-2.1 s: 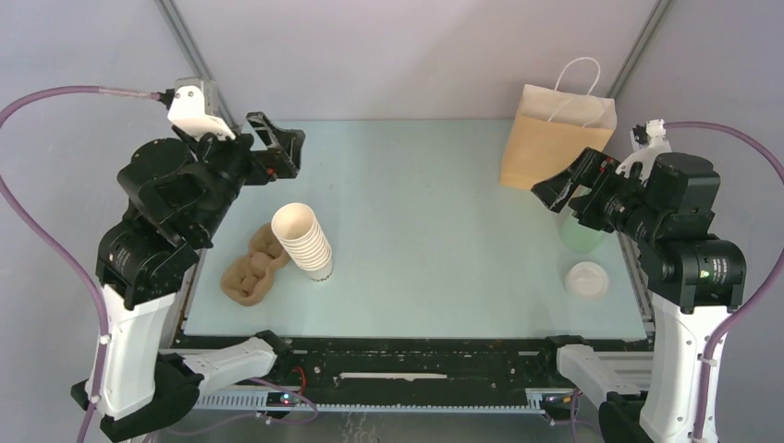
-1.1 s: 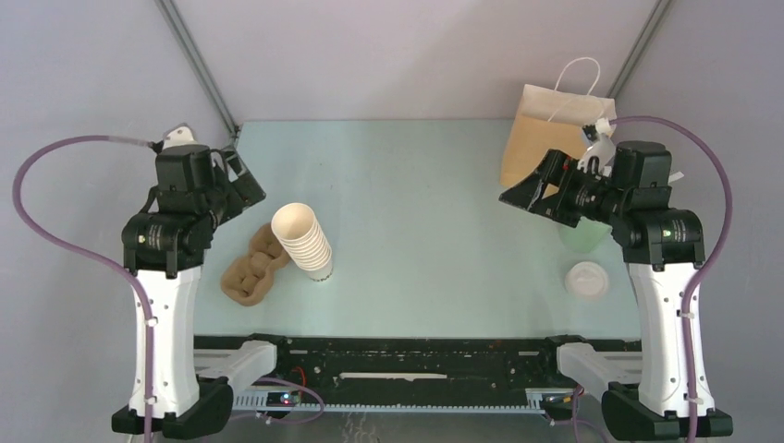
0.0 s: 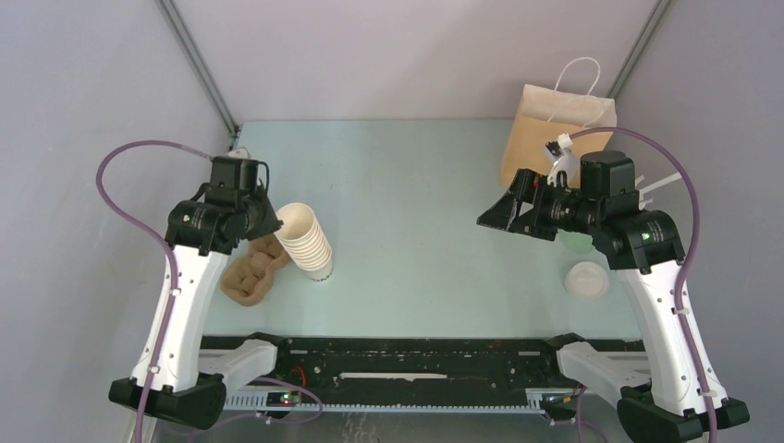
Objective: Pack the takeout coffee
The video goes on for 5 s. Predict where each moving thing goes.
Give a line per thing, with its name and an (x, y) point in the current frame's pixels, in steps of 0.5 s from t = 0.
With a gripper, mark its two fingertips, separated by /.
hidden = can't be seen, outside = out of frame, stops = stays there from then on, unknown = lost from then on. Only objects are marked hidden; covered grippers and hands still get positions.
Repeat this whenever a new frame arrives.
white paper cup: (298, 228) (299, 226) (292, 219) (295, 200) (362, 202) (430, 260) (442, 271) (436, 269) stops
robot's left gripper: (270, 225)/(276, 223) (274, 223)/(274, 223) (268, 219)/(268, 219) (246, 191)/(246, 191) (355, 184)/(355, 184) (418, 250)/(418, 250) (430, 260)/(430, 260) (405, 256)/(432, 266) (360, 205)/(395, 221) (307, 197)/(343, 218) (303, 195)/(341, 218)
robot's right gripper: (479, 220)/(506, 226) (480, 219)/(507, 225) (480, 220)/(506, 226) (479, 220)/(506, 226) (501, 217)/(531, 220) (511, 235)/(542, 239) (509, 235)/(539, 240) (513, 235)/(544, 240) (519, 245)/(550, 261) (562, 261)/(577, 282) (571, 260)/(580, 275)

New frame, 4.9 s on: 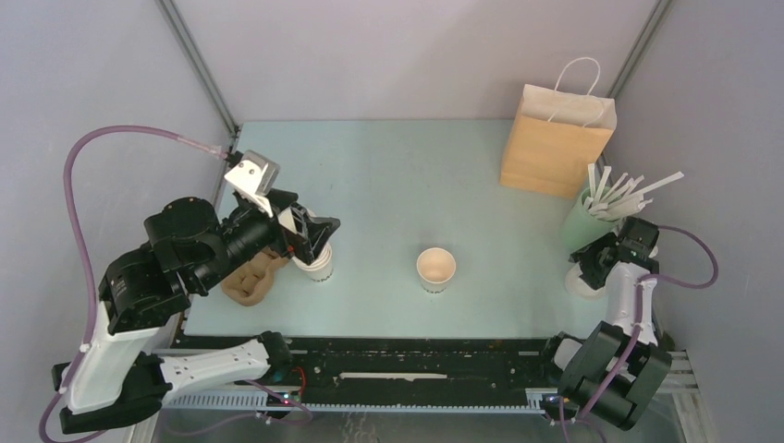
robot's right gripper: (571, 260)/(581, 274) (571, 259)/(577, 270) (575, 265)/(576, 266) (577, 267)/(577, 267) (579, 266)/(579, 266) (576, 274)/(576, 274) (571, 272)/(574, 276) (565, 272)/(569, 277) (571, 275)/(571, 275) (577, 271)/(577, 271) (580, 273)/(580, 273)

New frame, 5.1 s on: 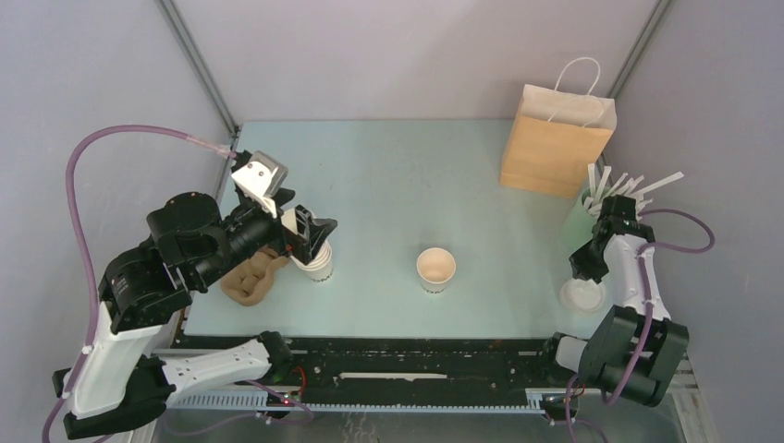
white plastic lid: (583, 295) (582, 296) (582, 295) (579, 286) (576, 278) (576, 279) (576, 280) (576, 280) (576, 281) (575, 283) (575, 288)
stack of white lids: (582, 296) (581, 296) (581, 295) (578, 287) (575, 279) (575, 281) (575, 281) (575, 281) (575, 282) (574, 285) (573, 289)
robot's right gripper: (577, 277)/(577, 277) (571, 273)/(578, 280) (567, 275)/(575, 285) (566, 258)/(572, 269) (567, 252)/(576, 271) (557, 272)/(568, 284) (556, 269)/(564, 277) (556, 267)/(562, 272) (557, 269)/(561, 272) (562, 269)/(563, 269) (564, 274)/(564, 274)

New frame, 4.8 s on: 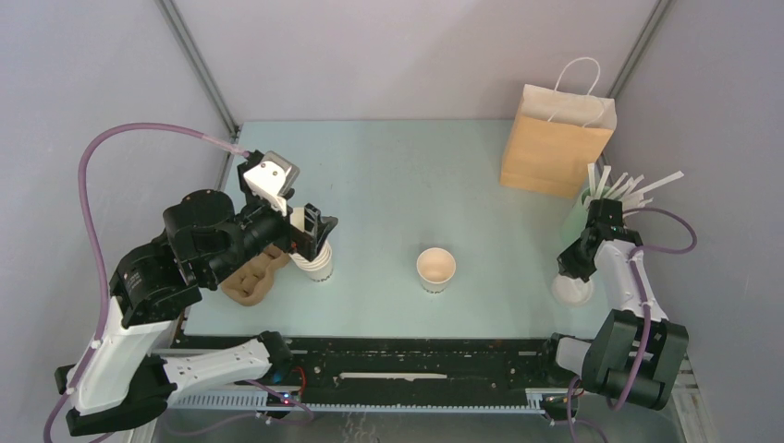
white plastic lid: (573, 288) (577, 289) (578, 290) (576, 289) (572, 282) (567, 272) (567, 272) (566, 273) (568, 276) (570, 281) (573, 283)
stack of white lids: (572, 289) (575, 290) (576, 291) (575, 290) (571, 283) (566, 273) (566, 273) (565, 274) (567, 277) (569, 282) (572, 285)
robot's right gripper: (563, 272)/(563, 272) (569, 273)/(569, 273) (567, 274)/(569, 276) (556, 265)/(572, 283) (552, 255)/(563, 270) (552, 245)/(563, 263) (546, 264)/(556, 274) (545, 267)/(553, 274) (550, 269)/(553, 271) (556, 270)/(558, 272) (561, 270)/(561, 271)

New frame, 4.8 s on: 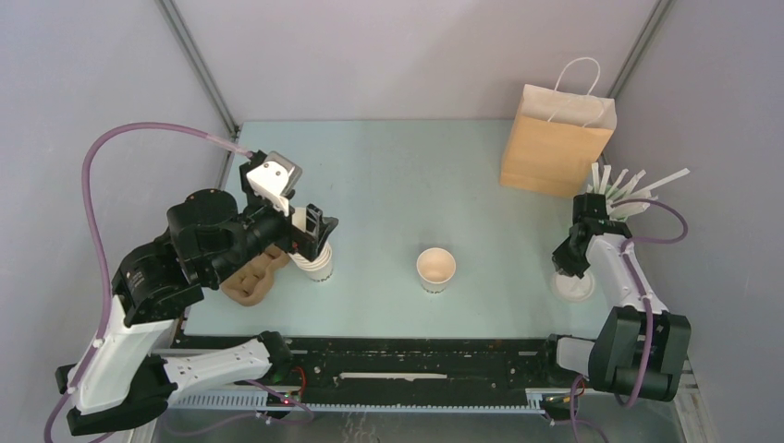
robot's right gripper: (561, 270)/(562, 272) (560, 273)/(560, 273) (563, 266)/(563, 266) (562, 262)/(575, 275) (576, 295)/(583, 308) (577, 294)/(582, 303) (578, 295)/(580, 300) (579, 297)/(579, 297) (579, 299)/(579, 299) (578, 296)/(578, 296) (575, 293)/(575, 294)

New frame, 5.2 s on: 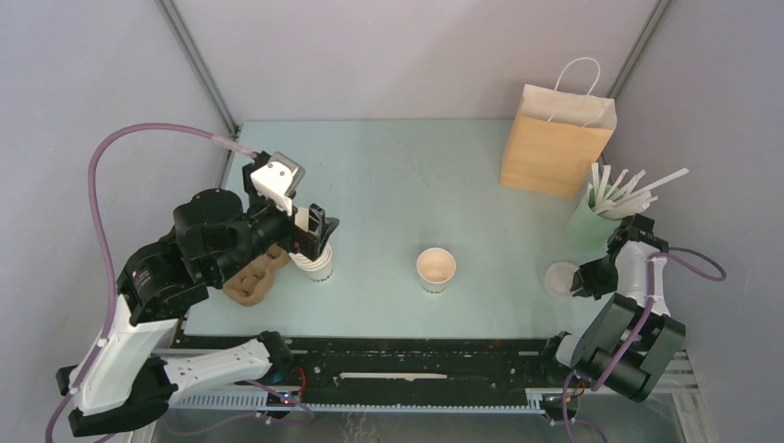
white plastic lid: (565, 279) (565, 279) (565, 279) (565, 278) (564, 278) (564, 280) (564, 281) (567, 278) (573, 270) (532, 252) (501, 244)
robot's left gripper: (300, 193)/(339, 218) (300, 193)/(339, 218) (300, 193)/(339, 218) (300, 193)/(339, 218) (300, 193)/(339, 218) (300, 192)/(339, 218) (300, 192)/(339, 218) (300, 191)/(339, 217) (300, 191)/(339, 217) (313, 190)/(351, 217) (353, 181)/(391, 202)
robot's right gripper: (574, 292)/(575, 295) (573, 290)/(576, 295) (573, 295)/(575, 300) (573, 295)/(574, 297) (573, 295)/(574, 297) (573, 296)/(573, 296) (575, 297)/(575, 297) (581, 293)/(581, 293) (589, 284)/(589, 284) (553, 264)/(553, 264) (506, 253)/(506, 253)

